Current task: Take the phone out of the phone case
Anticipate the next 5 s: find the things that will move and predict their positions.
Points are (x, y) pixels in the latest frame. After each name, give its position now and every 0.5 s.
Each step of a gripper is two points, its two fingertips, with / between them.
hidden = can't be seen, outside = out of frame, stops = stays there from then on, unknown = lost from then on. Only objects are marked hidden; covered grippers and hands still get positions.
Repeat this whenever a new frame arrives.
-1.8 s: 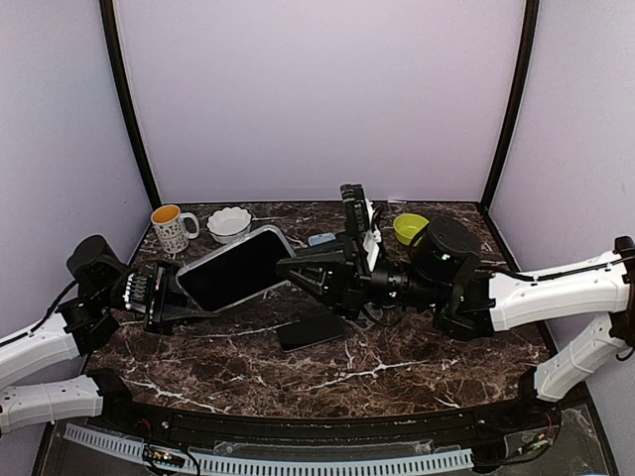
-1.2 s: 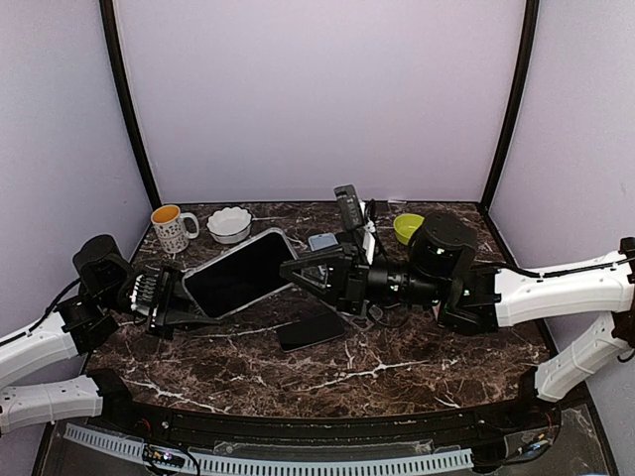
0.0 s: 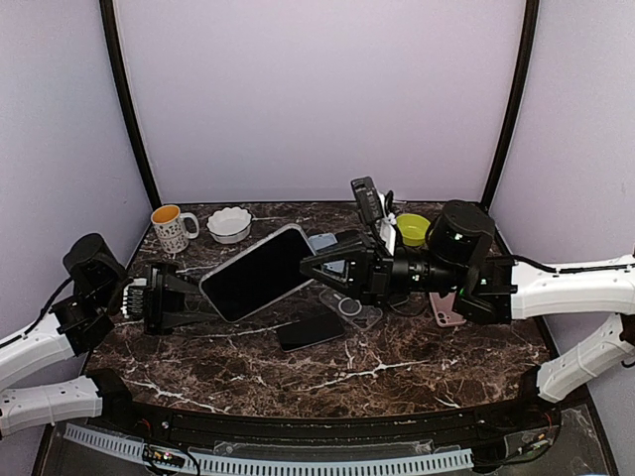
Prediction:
white phone with black screen: (259, 273) (274, 307) (285, 327) (287, 319) (285, 323) (287, 334) (285, 350) (282, 355) (282, 369) (283, 355) (276, 280)
clear phone case with white ring: (259, 272) (274, 306) (285, 326) (287, 318) (285, 322) (287, 333) (285, 349) (282, 354) (282, 368) (282, 353) (275, 278)
robot's left gripper: (221, 294)/(220, 315) (236, 312)/(231, 336) (241, 319)/(232, 343) (244, 330)/(236, 348) (248, 338)/(242, 351) (248, 350)/(243, 361) (245, 368)/(239, 378) (243, 374)/(237, 383) (243, 376)/(239, 384) (240, 295)/(241, 328) (229, 269)/(231, 305)
robot's right gripper: (301, 265)/(301, 263) (305, 300)/(305, 295) (313, 320)/(312, 315) (317, 307)/(317, 301) (316, 310)/(314, 304) (319, 326)/(317, 319) (316, 339)/(313, 333) (314, 343)/(310, 337) (308, 345)/(304, 340) (323, 340)/(320, 334) (318, 262)/(318, 255)

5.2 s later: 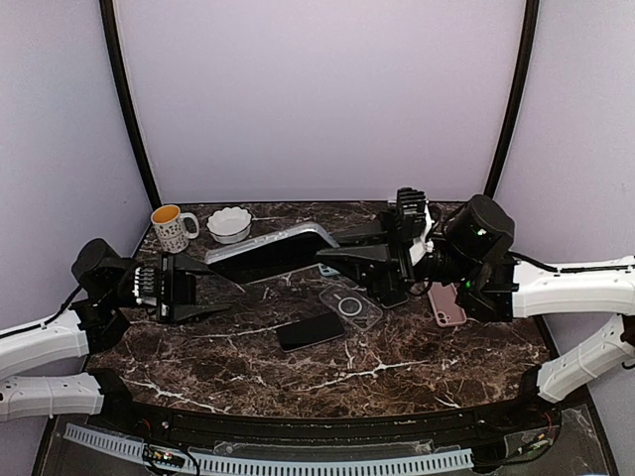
white phone with black screen: (274, 255) (259, 257) (248, 272) (244, 280) (242, 290) (240, 301) (244, 325) (264, 360) (282, 338) (299, 311) (315, 279)
clear phone case with white ring: (273, 252) (258, 254) (247, 270) (243, 277) (241, 287) (239, 298) (241, 313) (254, 328) (276, 324) (295, 305) (313, 274)
robot's left gripper: (229, 270)/(230, 304) (222, 277)/(220, 304) (215, 293)/(212, 316) (213, 299)/(210, 322) (214, 308)/(210, 329) (215, 321)/(210, 337) (216, 333)/(211, 346) (227, 318)/(225, 336) (234, 296)/(233, 332) (233, 284)/(234, 319) (233, 284)/(235, 316)
robot's right gripper: (316, 253)/(316, 246) (306, 253)/(305, 247) (296, 265)/(295, 258) (290, 275)/(288, 268) (288, 281)/(285, 274) (286, 293)/(283, 286) (285, 308)/(281, 302) (297, 340)/(292, 335) (306, 315)/(304, 310) (329, 294)/(328, 288) (343, 271)/(343, 265)

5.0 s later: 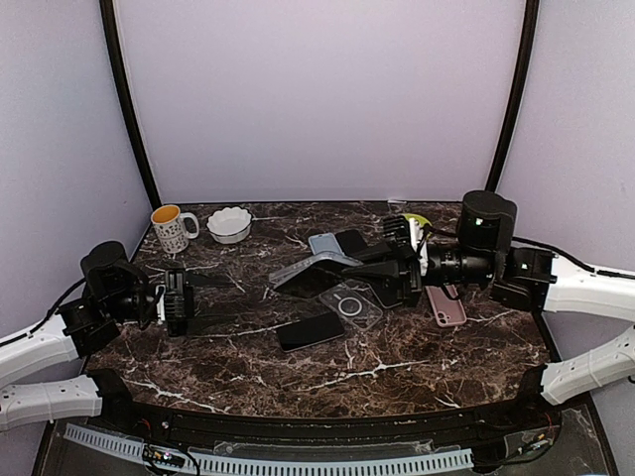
white phone with black screen: (316, 277) (307, 270) (292, 273) (286, 279) (289, 291) (289, 284) (289, 270) (284, 274) (281, 279) (270, 284) (263, 285)
clear phone case with white ring: (315, 272) (305, 265) (289, 268) (283, 274) (286, 286) (287, 279) (287, 264) (282, 268) (279, 272) (266, 277) (260, 281)
robot's left gripper: (234, 285)/(236, 315) (238, 281)/(239, 306) (241, 275)/(242, 297) (240, 280)/(241, 293) (238, 271)/(240, 292) (235, 293)/(235, 310) (237, 282)/(238, 303) (235, 279)/(236, 302) (234, 274)/(236, 299) (238, 280)/(239, 293) (235, 285)/(236, 290)
robot's right gripper: (343, 270)/(344, 264) (336, 265)/(336, 258) (323, 270)/(322, 263) (316, 272)/(316, 265) (312, 282)/(312, 275) (318, 290)/(318, 284) (315, 269)/(315, 262) (310, 271)/(310, 264) (307, 278)/(307, 271) (291, 286)/(291, 279) (291, 299)/(289, 282)

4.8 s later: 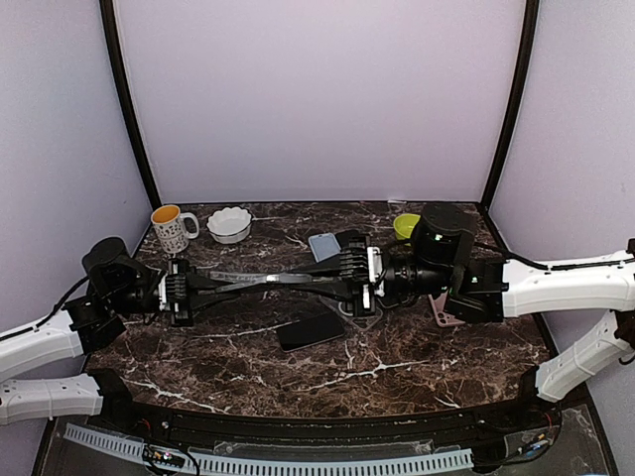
white phone with black screen: (266, 286) (259, 285) (263, 289) (267, 301) (271, 314) (274, 322) (274, 323) (274, 323) (272, 321) (263, 303) (261, 256)
clear phone case with white ring: (262, 280) (258, 282) (263, 287) (267, 299) (271, 311) (274, 320) (274, 322) (274, 322) (286, 292) (353, 293) (410, 327)
robot's left gripper: (238, 284)/(238, 290) (230, 280)/(232, 285) (232, 284)/(233, 288) (239, 291)/(239, 295) (245, 305)/(244, 308) (245, 306)/(244, 309) (245, 307)/(244, 310) (244, 307)/(244, 310) (243, 304)/(243, 308) (239, 300)/(238, 304) (237, 269)/(238, 273)
robot's right gripper: (290, 287)/(289, 280) (297, 318)/(293, 278) (303, 311)/(308, 246) (246, 264)/(277, 234) (256, 323)/(284, 293) (250, 326)/(276, 296) (244, 322)/(268, 295) (245, 320)/(265, 298) (250, 298)/(273, 279) (319, 252)/(348, 240) (399, 318)/(430, 309)

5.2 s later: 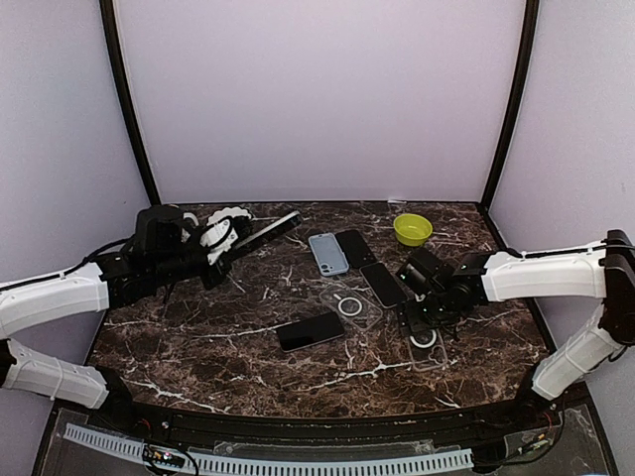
white phone with black screen: (262, 236) (268, 238) (280, 265) (292, 274) (303, 276) (305, 281) stops
robot's left gripper: (242, 246)/(244, 250) (251, 256)/(254, 257) (273, 284)/(275, 282) (286, 289)/(288, 287) (298, 292)/(304, 288) (283, 290)/(306, 280) (222, 231)/(258, 232) (135, 247)/(174, 248) (128, 266)/(163, 266) (133, 249)/(164, 249) (124, 257)/(156, 256)
robot's right gripper: (402, 323)/(435, 316) (393, 311)/(432, 302) (396, 274)/(435, 271) (397, 272)/(436, 270) (397, 272)/(436, 269) (400, 268)/(440, 263) (416, 236)/(456, 229) (424, 210)/(465, 203) (472, 249)/(509, 248) (486, 263)/(522, 265) (477, 253)/(512, 253)

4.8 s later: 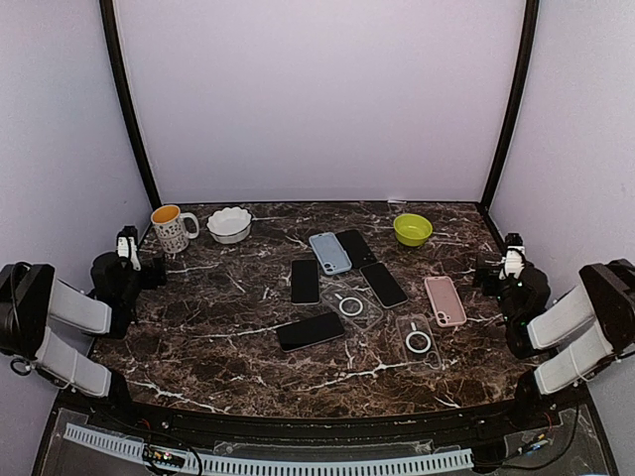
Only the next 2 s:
robot's left gripper: (130, 255)/(162, 254) (131, 254)/(160, 250) (141, 256)/(173, 256) (146, 252)/(178, 255) (147, 252)/(178, 255)

